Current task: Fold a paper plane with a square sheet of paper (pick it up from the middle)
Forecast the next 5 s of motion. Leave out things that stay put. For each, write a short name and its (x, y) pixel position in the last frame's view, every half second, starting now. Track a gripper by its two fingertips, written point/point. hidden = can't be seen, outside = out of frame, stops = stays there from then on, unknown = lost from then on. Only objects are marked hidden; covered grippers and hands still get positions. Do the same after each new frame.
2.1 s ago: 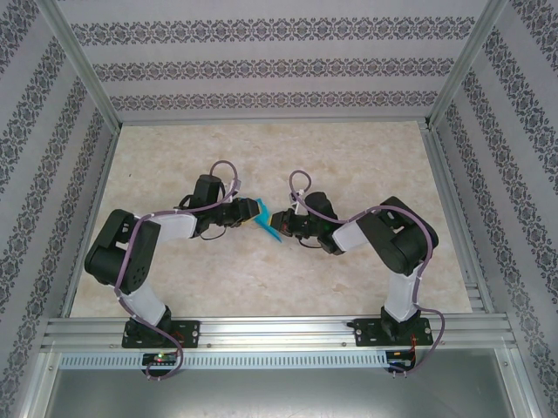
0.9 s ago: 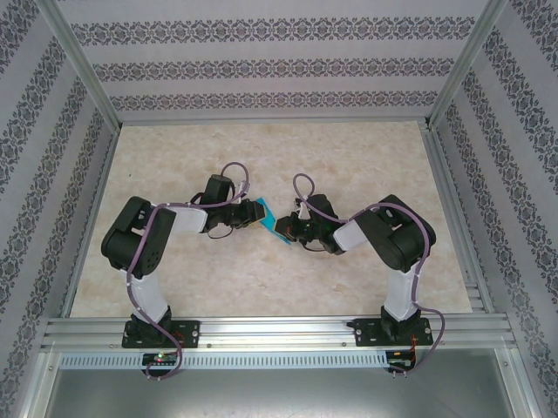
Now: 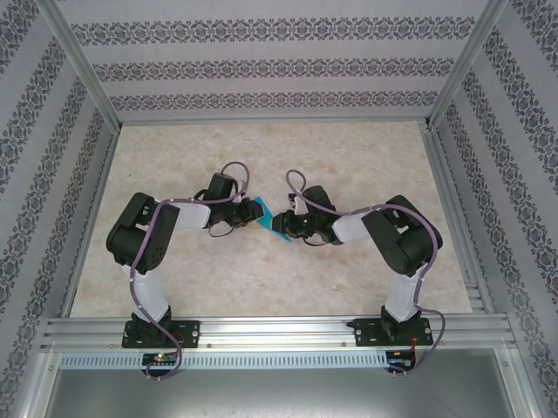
robot's left gripper: (259, 217)/(263, 215) (259, 217)/(263, 214) (259, 217)/(263, 215) (259, 217)/(263, 215) (256, 207)/(262, 203) (257, 215)/(263, 211) (262, 219)/(267, 216) (264, 222)/(268, 219) stops
robot's right gripper: (270, 227)/(274, 228) (270, 230)/(276, 229) (269, 234)/(274, 232) (270, 234)/(273, 231) (271, 230)/(271, 230) (270, 228)/(270, 228) (272, 234)/(272, 234) (272, 233)/(272, 233) (272, 233)/(272, 233) (274, 233)/(277, 234) (277, 236)/(279, 237)

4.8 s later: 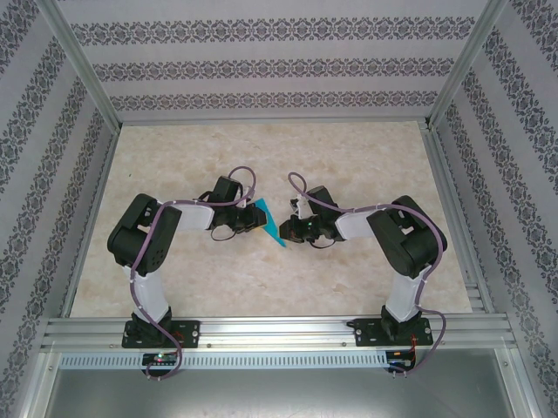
robot's right gripper: (278, 236)/(278, 237) (280, 239)/(281, 240) (282, 242)/(282, 243) (284, 245)/(285, 245) (286, 243)/(289, 244) (272, 237)/(274, 237) (280, 244)/(280, 245) (291, 250)/(291, 250) (271, 233)/(272, 234) stops

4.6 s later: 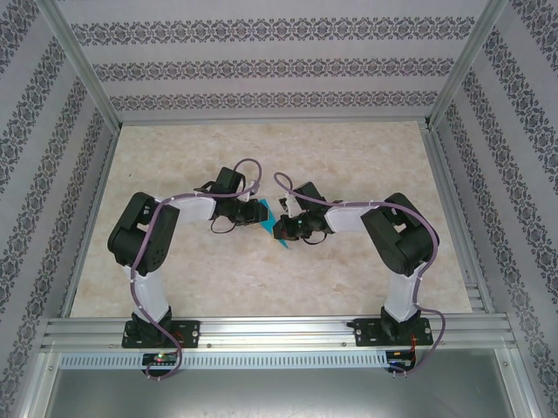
robot's left gripper: (263, 220)/(267, 218) (260, 213)/(264, 213) (257, 212)/(261, 211) (235, 198)/(240, 197) (260, 215)/(262, 215) (269, 226)/(270, 225) (257, 212)/(259, 212) (236, 199)/(238, 198) (226, 200)/(237, 196) (257, 215)/(277, 212) (258, 223)/(270, 221)
robot's right gripper: (274, 236)/(274, 237) (274, 236)/(274, 236) (275, 237)/(275, 237) (275, 237)/(275, 237) (275, 237)/(275, 237) (275, 237)/(275, 237) (276, 237)/(276, 237) (277, 237)/(277, 237) (280, 208)/(297, 211) (311, 212)/(337, 219) (316, 216)/(342, 223)

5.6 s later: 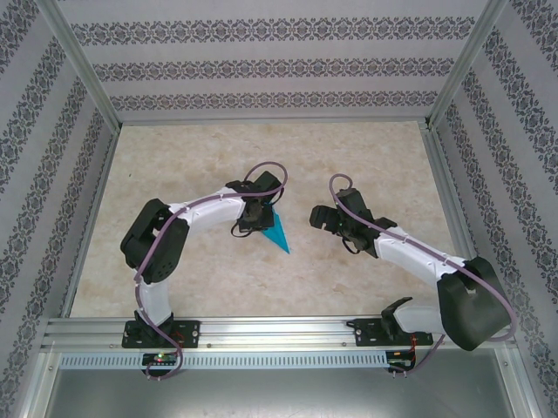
blue folded paper plane: (270, 224) (287, 204) (291, 212) (279, 219) (276, 220) (276, 220) (276, 220) (276, 220) (276, 221) (281, 222) (283, 219)
robot's left gripper: (259, 227)/(260, 227) (281, 208)/(282, 208) (284, 214)/(284, 214) (268, 222)/(268, 222) (265, 224)/(266, 223) (265, 223)/(266, 223) (265, 223)/(265, 223) (264, 224)/(265, 224) (264, 224)/(265, 224) (251, 221)/(259, 218) (221, 217)/(240, 209)
robot's right gripper: (316, 216)/(342, 223) (316, 208)/(340, 217) (307, 213)/(319, 218) (285, 219)/(292, 221) (276, 223)/(284, 223) (277, 227)/(287, 227) (276, 232)/(287, 232) (276, 236)/(288, 235) (274, 235)/(285, 234) (283, 233)/(285, 233) (286, 226)/(289, 226)

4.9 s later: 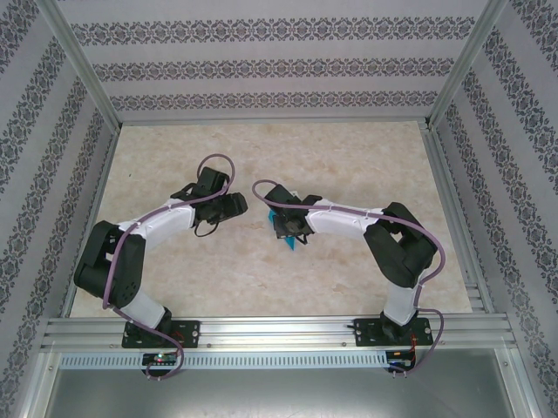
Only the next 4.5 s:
blue folded paper plane: (283, 219) (282, 219) (282, 219) (282, 197) (282, 183) stops
robot's left gripper: (225, 214)/(242, 207) (213, 221)/(240, 210) (212, 221)/(239, 210) (212, 222)/(239, 211) (212, 223)/(239, 212) (212, 224)/(239, 213) (196, 187)/(226, 177) (142, 207)/(174, 197) (154, 199)/(185, 196) (166, 195)/(195, 195)
robot's right gripper: (286, 228)/(289, 228) (282, 228)/(286, 228) (282, 227)/(284, 227) (282, 207)/(283, 207) (282, 192)/(284, 192) (281, 193)/(285, 193) (284, 153)/(311, 156) (377, 181)/(409, 191) (374, 183)/(405, 188) (373, 181)/(403, 186)

